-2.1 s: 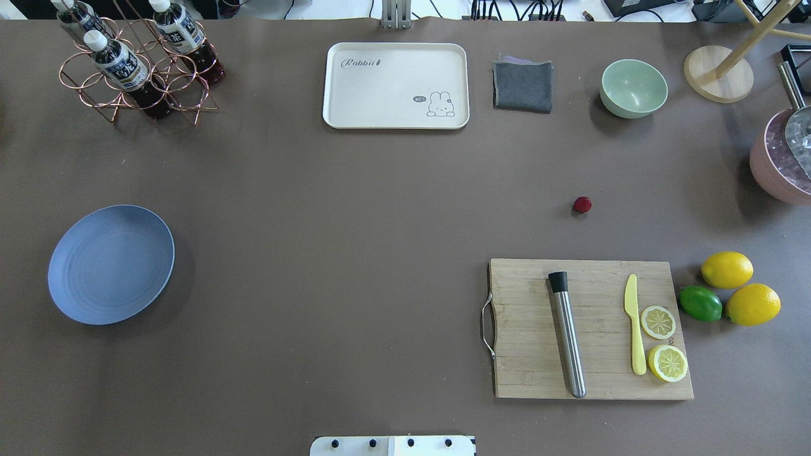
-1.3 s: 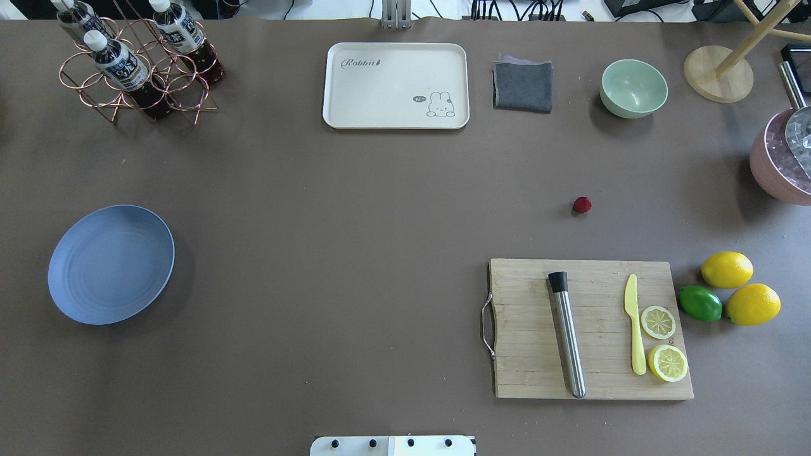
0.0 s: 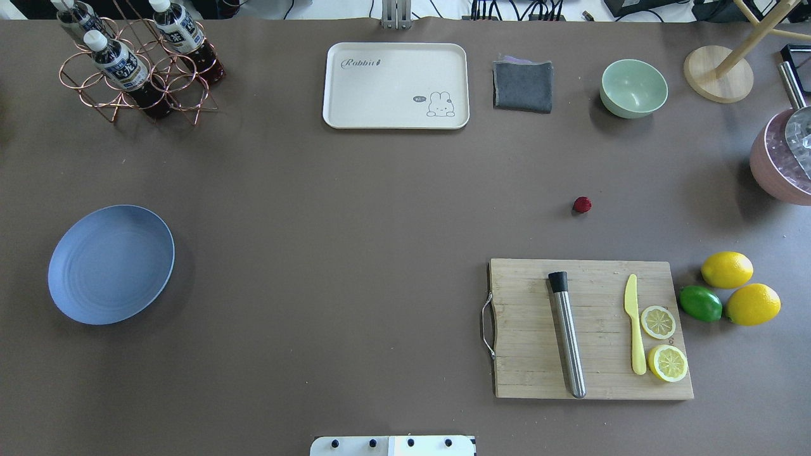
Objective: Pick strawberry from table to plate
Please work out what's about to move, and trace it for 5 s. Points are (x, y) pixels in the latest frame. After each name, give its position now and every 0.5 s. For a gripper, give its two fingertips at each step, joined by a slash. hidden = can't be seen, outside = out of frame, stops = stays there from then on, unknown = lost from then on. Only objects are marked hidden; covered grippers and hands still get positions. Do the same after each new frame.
blue plate: (112, 265) (112, 265) (112, 265) (112, 265) (112, 265) (112, 265) (114, 265) (120, 266) (146, 250) (228, 204) (325, 200)
robot's left gripper: outside outside outside outside (25, 220)/(54, 225) (62, 240)/(89, 243) (67, 248)/(85, 251) (73, 253)/(79, 254) (101, 236)/(102, 236) (174, 192)/(176, 192) (276, 196)/(278, 196)
robot's right gripper: outside outside (810, 152)/outside (771, 157)/outside (770, 164)/outside stops

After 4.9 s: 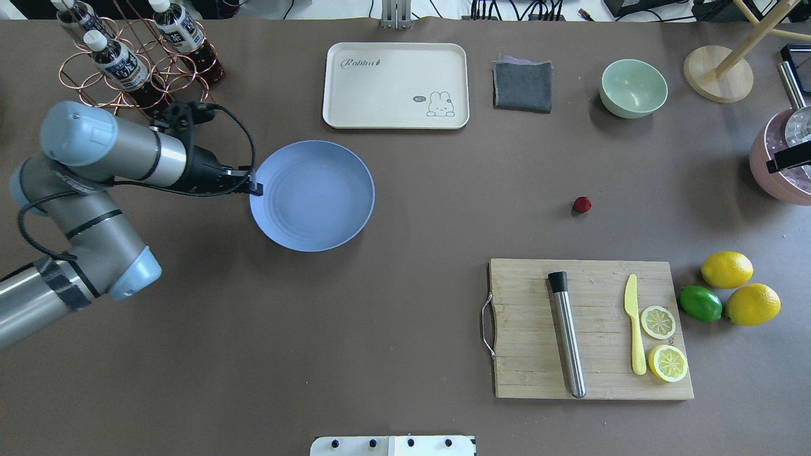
blue plate: (312, 196) (380, 217) (394, 220) stops
red strawberry: (582, 205) (582, 205) (582, 205) (582, 205) (582, 205) (582, 205) (582, 205) (579, 204) (576, 202) (573, 200) (527, 184)
robot's left gripper: (261, 193)/(263, 192) (326, 215)/(328, 215) (332, 213)/(340, 212) (268, 192)/(303, 190) (127, 158)/(167, 165) outside outside outside stops
robot's right gripper: (768, 166)/outside (767, 163)/outside (765, 161)/outside (733, 151)/(780, 148) (644, 152)/(690, 155) (585, 167)/(630, 173) (559, 190)/(602, 195) (558, 201)/(597, 204) (561, 202)/(593, 204) (560, 198)/(575, 199) (503, 179)/(518, 183)

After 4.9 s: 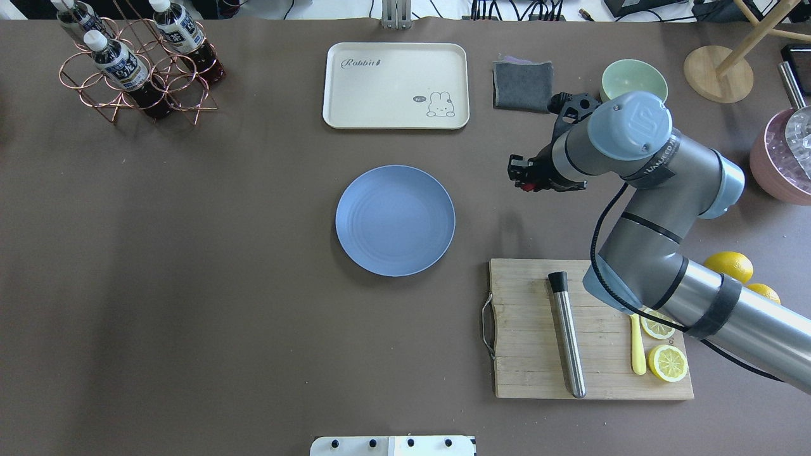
red strawberry: (527, 184) hidden hidden hidden hidden hidden hidden hidden (402, 218) stops
robot's right gripper: (513, 180)/(528, 184) (435, 195)/(450, 201) (395, 214)/(410, 220) (391, 216)/(405, 222) (392, 215)/(407, 221) (390, 213)/(405, 219) (384, 209)/(411, 220) (376, 189)/(418, 207) (438, 145)/(485, 160) (570, 122)/(621, 128) (710, 124)/(767, 116)

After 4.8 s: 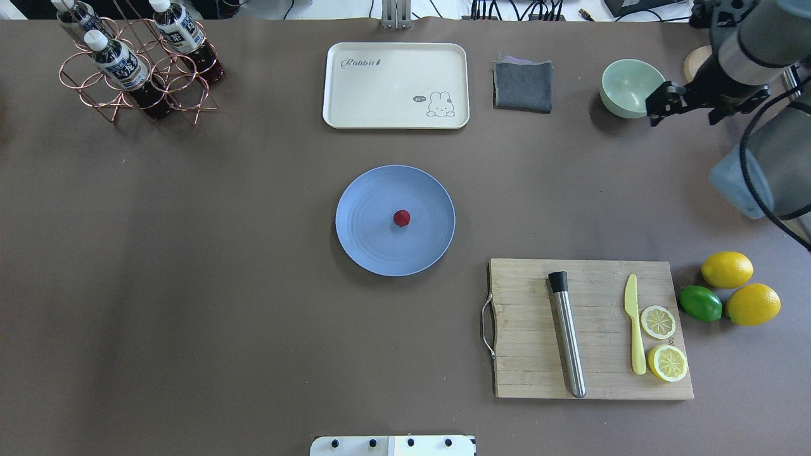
robot's right gripper: (651, 120)/(705, 119) (794, 138)/outside outside outside stops

